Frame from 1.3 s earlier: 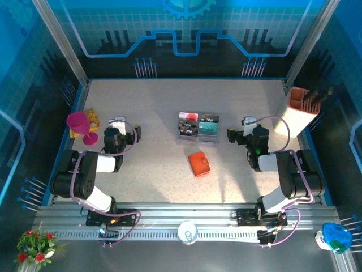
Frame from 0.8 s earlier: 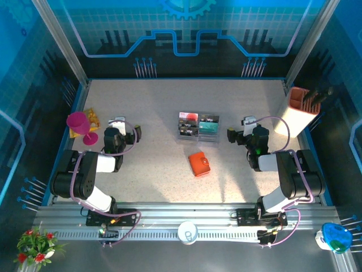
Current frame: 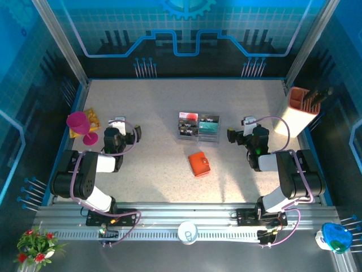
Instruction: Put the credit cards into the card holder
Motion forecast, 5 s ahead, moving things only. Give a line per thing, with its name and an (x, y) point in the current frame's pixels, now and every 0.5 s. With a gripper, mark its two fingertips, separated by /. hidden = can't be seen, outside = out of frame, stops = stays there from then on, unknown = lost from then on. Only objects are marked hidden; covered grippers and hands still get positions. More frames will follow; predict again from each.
orange card holder wallet: (199, 164) (199, 164) (199, 164) (199, 164) (199, 164) (199, 164) (199, 164) (199, 164) (199, 164) (197, 164) (192, 158)
robot's left gripper: (117, 126)/(136, 126) (117, 126)/(136, 126) (114, 123)/(134, 123) (106, 117)/(125, 110) (126, 131)/(145, 124) (141, 144)/(159, 138) (150, 150)/(169, 146) (154, 149)/(173, 146) (155, 149)/(174, 145) (156, 149)/(174, 145) (157, 145)/(175, 139)
robot's right gripper: (231, 128)/(250, 125) (231, 128)/(250, 125) (238, 124)/(258, 122) (245, 115)/(261, 120) (213, 143)/(226, 145) (210, 164)/(217, 166) (212, 167)/(218, 170) (210, 166)/(215, 169) (208, 166)/(211, 168) (206, 168)/(206, 168) (201, 157)/(201, 157)

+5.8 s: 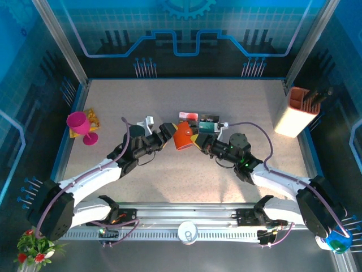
orange card holder wallet: (183, 135) (180, 134) (178, 133) (175, 139) (176, 140) (178, 141) (179, 142) (179, 144) (180, 145) (180, 142) (181, 140)
robot's left gripper: (170, 136)/(177, 128) (173, 133)/(176, 127) (174, 131)/(174, 130) (172, 136)/(172, 136) (173, 140)/(174, 139) (175, 139)/(176, 139) (176, 139)/(177, 139) (176, 140)/(177, 140) (177, 139)/(178, 139) stops
robot's right gripper: (192, 138)/(192, 138) (189, 137)/(189, 137) (188, 136)/(188, 138) (200, 132)/(208, 134) (189, 141)/(199, 141) (181, 143)/(191, 142) (183, 142)/(188, 141) (185, 143)/(186, 143) (205, 158)/(205, 158) (201, 152)/(208, 152) (187, 145)/(196, 145)

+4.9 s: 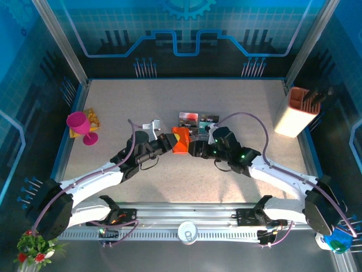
orange card holder wallet: (180, 140) (182, 138) (184, 136) (186, 134) (187, 133) (187, 133) (187, 133) (186, 133) (188, 137) (192, 144) (193, 147)
robot's left gripper: (178, 137)/(179, 137) (178, 136)/(179, 135) (181, 132)/(181, 132) (183, 131)/(183, 130) (183, 130)/(184, 129) (183, 129)/(183, 129) (184, 130)/(184, 129) (184, 133)/(185, 127) (167, 129)/(175, 122) (173, 130)/(192, 128) (180, 135)/(200, 139)
robot's right gripper: (189, 147)/(199, 147) (194, 140)/(199, 142) (194, 137)/(198, 139) (197, 137)/(199, 140) (198, 137)/(200, 140) (196, 135)/(198, 138) (194, 134)/(194, 136) (193, 135)/(193, 135) (197, 138)/(197, 138) (200, 145)/(200, 145) (200, 147)/(201, 147)

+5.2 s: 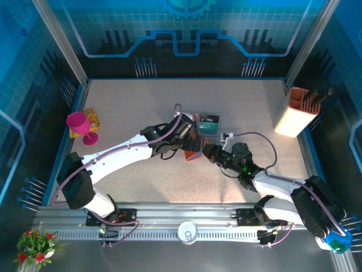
orange card holder wallet: (193, 147) (194, 149) (193, 153) (191, 158) (189, 163) (186, 164) stops
robot's left gripper: (179, 137)/(200, 142) (178, 138)/(198, 143) (169, 143)/(189, 148) (161, 154)/(180, 159) (159, 154)/(179, 160) (158, 155)/(177, 161) (157, 155)/(176, 161) (157, 155)/(176, 162) (158, 153)/(177, 161) (159, 152)/(178, 159) (156, 153)/(175, 160)
robot's right gripper: (200, 147)/(201, 147) (201, 147)/(201, 148) (203, 151)/(203, 151) (203, 156)/(203, 156) (199, 163)/(200, 163) (198, 162)/(201, 164) (203, 147)/(208, 150) (201, 158)/(203, 158) (198, 159)/(198, 159) (203, 162)/(203, 162) (204, 163)/(204, 163)

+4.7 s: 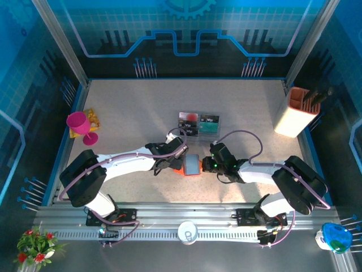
robot's left gripper: (159, 152)/(178, 159) (153, 155)/(172, 162) (153, 156)/(172, 162) (167, 150)/(187, 153) (181, 155)/(198, 152) (172, 164)/(189, 160) (169, 162)/(187, 162) (166, 162)/(185, 165) (165, 163)/(183, 166) stops
robot's right gripper: (204, 163)/(204, 163) (204, 163)/(204, 163) (204, 164)/(204, 164) (203, 166)/(203, 166) (203, 166)/(203, 166) (202, 166)/(203, 166) (202, 167)/(203, 167) (201, 164)/(201, 164) (197, 164)/(197, 164) (194, 163)/(194, 163) (193, 163)/(193, 163)

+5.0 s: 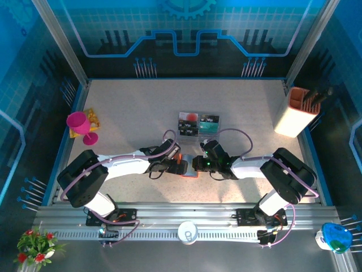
robot's left gripper: (165, 164)/(183, 168) (164, 163)/(183, 167) (164, 163)/(183, 167) (165, 163)/(182, 166) (165, 163)/(177, 166) (165, 163)/(178, 166) (165, 163)/(179, 166) (158, 159)/(177, 161) (145, 159)/(164, 157) (145, 161)/(163, 159) (148, 163)/(166, 162)
robot's right gripper: (193, 163)/(193, 163) (195, 160)/(196, 160) (193, 161)/(193, 161) (192, 161)/(192, 161) (190, 160)/(192, 160) (188, 160)/(192, 160) (183, 159)/(187, 159) (175, 152)/(182, 153) (168, 156)/(175, 157) (166, 156)/(173, 158) (168, 153)/(175, 155)

